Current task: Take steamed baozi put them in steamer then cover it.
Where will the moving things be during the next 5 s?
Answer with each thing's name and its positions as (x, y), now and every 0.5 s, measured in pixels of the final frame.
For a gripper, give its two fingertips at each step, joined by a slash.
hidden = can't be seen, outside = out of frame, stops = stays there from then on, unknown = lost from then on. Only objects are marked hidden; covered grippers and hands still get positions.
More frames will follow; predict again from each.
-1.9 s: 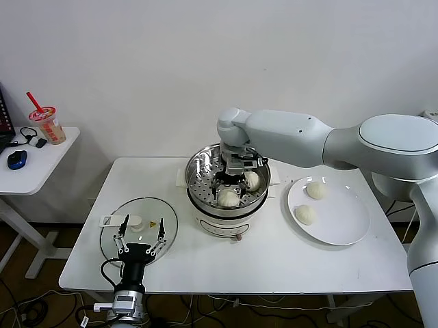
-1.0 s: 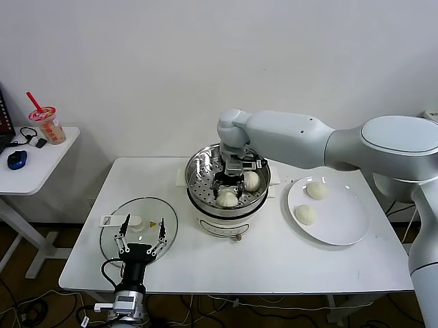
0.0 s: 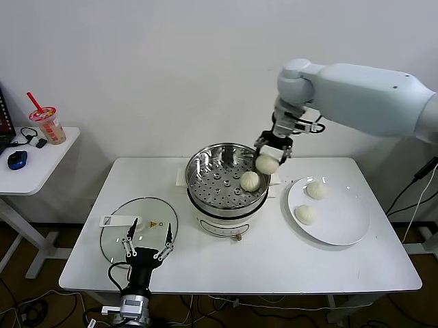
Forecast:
white steamed baozi: (267, 163) (320, 182) (348, 207) (349, 221) (344, 228) stops
left gripper: (137, 218)/(170, 223) (142, 219)/(174, 226) (140, 221)/(172, 227) (140, 225)/(172, 230) (140, 225)/(172, 231) (140, 226)/(173, 232) (143, 224)/(175, 230) (145, 221)/(177, 228) (146, 220)/(178, 225) (147, 218)/(179, 223) (147, 217)/(180, 222)
right gripper: (256, 157)/(280, 164) (311, 174)/(333, 186) (338, 200)/(360, 213) (339, 214)/(361, 227) (335, 221)/(356, 233) (333, 222)/(356, 237) (322, 190)/(344, 207) (312, 157)/(332, 177) (289, 161)/(302, 178) (265, 164)/(271, 180) (251, 167)/(253, 182)

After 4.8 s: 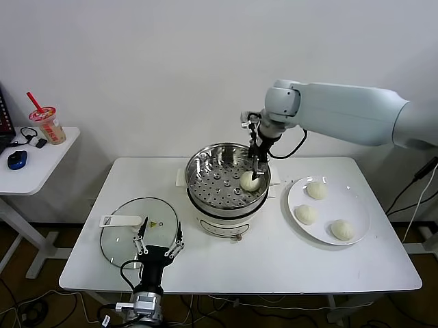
white steamed baozi: (250, 181) (250, 181) (250, 181) (250, 181) (250, 181) (250, 178) (251, 170) (273, 159) (313, 172) (341, 187) (351, 195)
left gripper: (147, 217)/(180, 221) (148, 218)/(180, 223) (148, 219)/(181, 224) (149, 220)/(181, 225) (149, 220)/(181, 225) (149, 220)/(181, 225) (148, 220)/(180, 226) (148, 223)/(180, 229) (145, 225)/(177, 231) (143, 231)/(175, 237) (141, 235)/(173, 240)
right gripper: (251, 166)/(253, 180) (250, 169)/(252, 184) (249, 172)/(251, 187) (248, 173)/(250, 188) (248, 174)/(250, 188) (249, 171)/(250, 186) (250, 163)/(251, 177) (273, 150)/(272, 166) (314, 163)/(312, 179) (341, 177)/(338, 193) (352, 186)/(347, 201)

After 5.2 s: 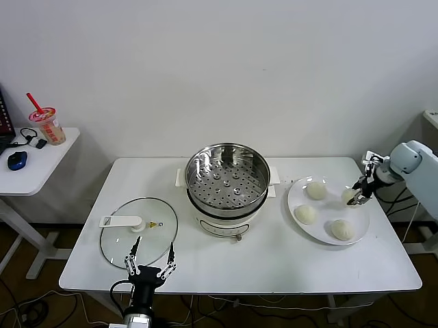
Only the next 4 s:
white steamed baozi: (352, 198) (348, 204) stops
left gripper: (140, 236)/(172, 241) (141, 235)/(172, 241) (142, 235)/(173, 240) (142, 233)/(174, 238) (138, 229)/(170, 234) (131, 226)/(163, 231) (123, 222)/(156, 227) (121, 224)/(154, 227) (118, 225)/(153, 226)
right gripper: (352, 189)/(348, 204) (350, 195)/(345, 209) (350, 194)/(344, 210) (353, 189)/(347, 207) (358, 176)/(349, 194) (362, 159)/(344, 175) (365, 142)/(339, 156) (348, 169)/(321, 180) (331, 195)/(303, 204)

